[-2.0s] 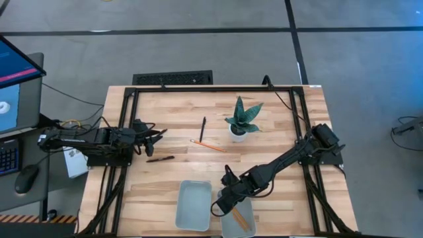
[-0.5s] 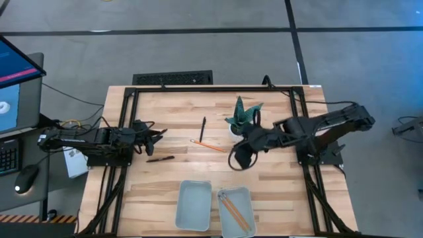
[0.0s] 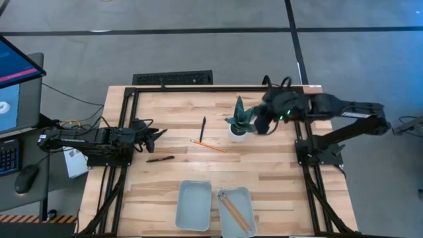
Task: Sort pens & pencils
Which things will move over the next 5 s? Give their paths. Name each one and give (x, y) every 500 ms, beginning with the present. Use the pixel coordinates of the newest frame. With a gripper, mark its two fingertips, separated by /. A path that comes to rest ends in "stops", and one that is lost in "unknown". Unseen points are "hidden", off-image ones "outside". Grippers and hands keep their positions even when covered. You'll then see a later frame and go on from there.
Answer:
robot's right gripper: (252, 111)/(254, 108) (258, 96)/(260, 93) (250, 95)/(252, 93) (250, 92)/(252, 90) (251, 90)/(252, 89) (250, 91)/(252, 89) stops

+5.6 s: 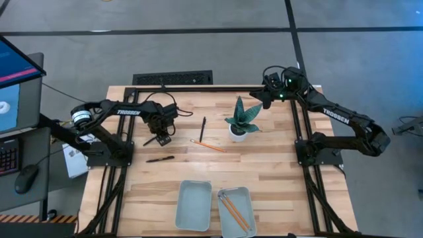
black pen: (155, 138) (155, 138) (155, 138) (155, 138) (155, 138) (155, 138) (156, 137) (159, 134) (170, 130) (187, 140) (192, 169)
robot's left gripper: (159, 133)/(163, 138) (160, 133)/(162, 137) (160, 134)/(161, 136) (161, 134)/(161, 135) (161, 134)/(161, 135) (161, 134)/(161, 135) (160, 135)/(161, 136) (164, 130)/(165, 131) (175, 126)/(175, 127) (192, 136)/(192, 137) (197, 163)/(197, 165)

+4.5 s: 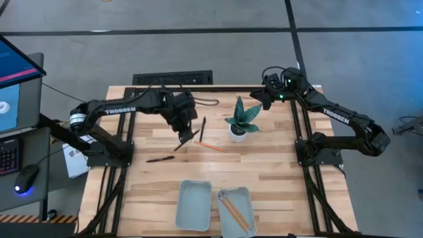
black pen: (187, 140) (192, 169) (197, 185) (198, 196) (193, 204) (193, 205) (193, 206) (195, 208) stops
robot's left gripper: (192, 136)/(192, 137) (197, 163)/(197, 165) (202, 179)/(202, 180) (203, 191)/(203, 191) (197, 199)/(198, 199) (197, 200)/(198, 201) (197, 199)/(200, 201) (203, 196)/(205, 198) (193, 161)/(194, 164) (187, 148)/(187, 152) (182, 142)/(182, 145)
robot's right gripper: (249, 95)/(251, 93) (250, 96)/(251, 94) (248, 98)/(249, 97) (245, 105)/(246, 104) stops

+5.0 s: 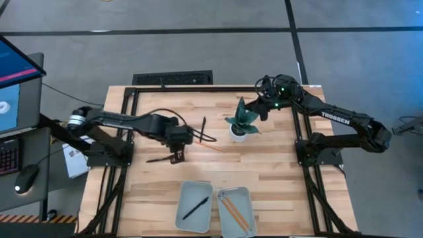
robot's left gripper: (182, 142)/(182, 145) (168, 145)/(169, 148) (167, 151)/(168, 155) (167, 149)/(169, 154) (166, 151)/(168, 155) (167, 151)/(168, 157) (167, 155)/(167, 161) (168, 154)/(168, 159) stops

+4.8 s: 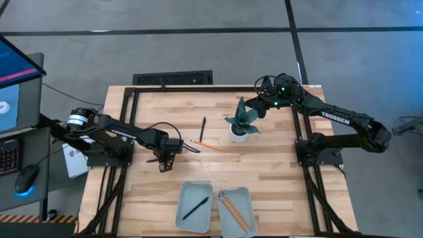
black pen: (161, 159) (161, 159) (161, 158) (163, 156) (167, 153) (172, 158) (178, 164) (184, 171) (190, 182) (196, 192) (200, 201)
robot's left gripper: (167, 154)/(168, 157) (168, 155)/(168, 157) (168, 155)/(169, 157) (171, 155)/(171, 157) (173, 150)/(173, 152) (181, 143)/(182, 144) (187, 149)/(186, 150) (188, 164)/(187, 165) (194, 178)/(195, 179) (203, 186)/(203, 187) (204, 195)/(205, 196)

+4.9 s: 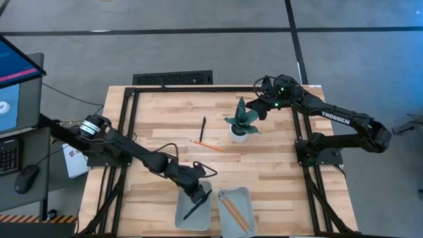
black pen: (196, 208) (192, 204) (191, 204) (191, 205) (190, 205) (189, 203) (187, 200) stops
black pen: (202, 201) (196, 200) (195, 200) (196, 200) (196, 200) (194, 199) (192, 198) stops
grey plastic tray: (194, 206) (191, 204) (190, 204) (189, 204) (188, 205) (185, 203) (182, 201) stops
robot's left gripper: (207, 195)/(208, 196) (202, 194)/(203, 196) (202, 194)/(203, 195) (202, 194)/(203, 195) (203, 194)/(205, 197) (207, 192)/(208, 196) (208, 185)/(210, 189) (181, 167)/(184, 171) (158, 182)/(162, 186) (156, 192)/(161, 195) (154, 195)/(159, 198)

